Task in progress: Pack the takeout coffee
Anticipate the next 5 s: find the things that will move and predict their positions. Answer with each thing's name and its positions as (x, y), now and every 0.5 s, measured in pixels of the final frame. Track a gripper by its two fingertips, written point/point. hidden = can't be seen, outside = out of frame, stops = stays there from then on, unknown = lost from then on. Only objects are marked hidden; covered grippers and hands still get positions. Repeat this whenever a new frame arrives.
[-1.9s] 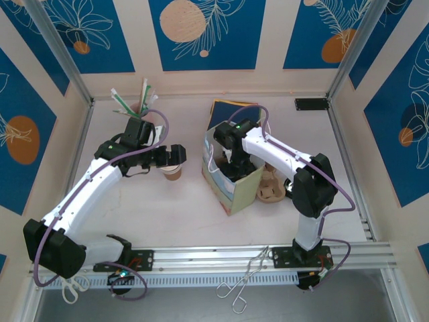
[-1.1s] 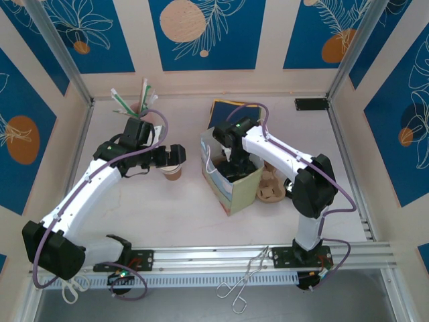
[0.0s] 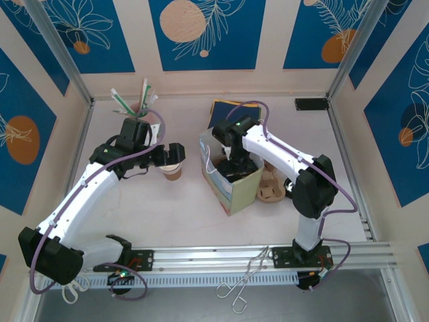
robot's left gripper: (160, 157)/(182, 154) (160, 157)/(182, 154) (160, 157)/(182, 154) (161, 152)/(183, 149) (158, 134)/(182, 129) (137, 110)/(159, 105) (136, 100)/(153, 97) (134, 95)/(148, 93) (136, 108)/(149, 104) (134, 112)/(147, 109) (130, 112)/(140, 110)
robot's right gripper: (227, 185)/(247, 180) (227, 182)/(246, 177) (227, 177)/(243, 173) (226, 165)/(242, 161) (225, 146)/(246, 142) (225, 120)/(253, 117) (225, 111)/(251, 110) (223, 110)/(249, 109) (221, 112)/(246, 111) stops

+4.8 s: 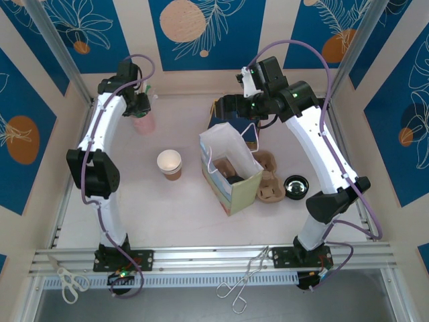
green straw: (128, 109) (128, 109) (128, 109) (129, 110) (130, 111) (131, 111) (132, 110) (131, 107) (127, 104) (124, 101) (132, 95)
robot's left gripper: (133, 111)/(144, 109) (130, 113)/(139, 111) (135, 113)/(143, 111) (124, 111)/(131, 109) (124, 113)/(131, 112) (124, 115)/(130, 114) (126, 111)/(131, 110) (130, 111)/(130, 111) (124, 102)/(124, 102) (118, 99)/(118, 99) (121, 93)/(121, 93)
robot's right gripper: (220, 112)/(245, 111) (221, 112)/(246, 111) (221, 113)/(246, 112) (221, 114)/(246, 113) (221, 113)/(246, 113) (220, 113)/(245, 112) (219, 113)/(244, 113) (219, 114)/(244, 113) (219, 114)/(244, 114) (218, 117)/(243, 116) (221, 121)/(246, 120)

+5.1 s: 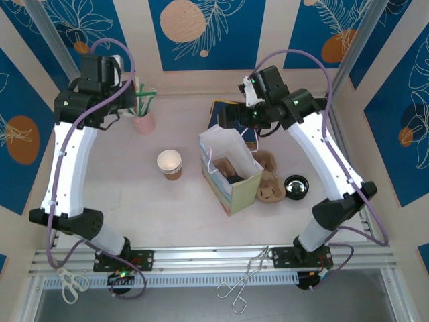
green straw: (135, 94) (162, 108) (188, 121) hidden hidden hidden hidden hidden hidden hidden hidden
robot's left gripper: (127, 93)/(127, 93) (170, 97)/(170, 97) (189, 119)/(189, 119) (193, 124)/(193, 124) (205, 124)/(218, 130) (194, 112)/(220, 124) (184, 110)/(212, 118) (191, 113)/(218, 122) (187, 111)/(214, 117) (168, 105)/(196, 104) (165, 104)/(192, 102)
robot's right gripper: (223, 122)/(248, 121) (246, 129)/(272, 132) (254, 136)/(280, 141) (253, 137)/(279, 142) (257, 139)/(283, 145) (272, 133)/(296, 143) (267, 129)/(290, 139) (252, 114)/(276, 119) (272, 95)/(292, 104) (252, 106)/(266, 109) (236, 115)/(252, 116)

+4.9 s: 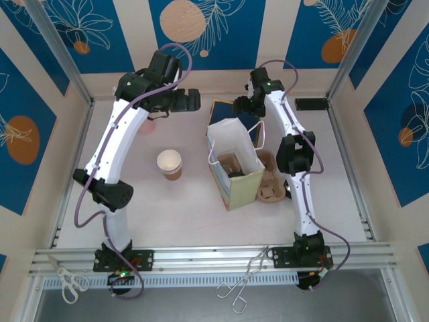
dark blue napkin: (234, 121) (234, 121) (236, 120) (238, 114) (239, 114) (239, 116) (246, 109) (255, 101) (262, 91) (254, 95) (247, 116)
robot's left gripper: (166, 104)/(193, 103) (167, 106)/(194, 104) (168, 107)/(194, 104) (168, 107)/(195, 105) (169, 108)/(195, 105) (169, 108)/(195, 105) (169, 108)/(195, 105) (170, 108)/(197, 105) (170, 111)/(196, 109) (168, 116)/(194, 114) (167, 120)/(193, 118)
robot's right gripper: (237, 113)/(253, 114) (237, 120)/(252, 120) (244, 123)/(247, 123) (247, 115)/(249, 115) (248, 110)/(251, 110) (249, 113)/(250, 113) (251, 113)/(251, 113) (267, 95)/(267, 95) (280, 82)/(280, 82) (275, 80)/(275, 80) (258, 108)/(258, 108)

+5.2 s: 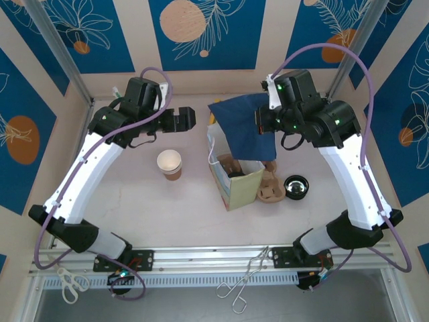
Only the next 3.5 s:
dark blue napkin: (247, 127) (246, 144) (237, 152) stops
robot's left gripper: (166, 121)/(192, 119) (166, 121)/(192, 119) (167, 122)/(192, 120) (166, 122)/(192, 120) (157, 122)/(184, 121) (115, 145)/(141, 141) (110, 159)/(134, 155) (124, 153)/(147, 153)
robot's right gripper: (261, 115)/(261, 115) (258, 132)/(258, 132) (242, 141)/(253, 138) (240, 134)/(261, 128) (291, 107)/(321, 115) (302, 144)/(324, 156) (280, 152)/(302, 156) (276, 152)/(298, 154)

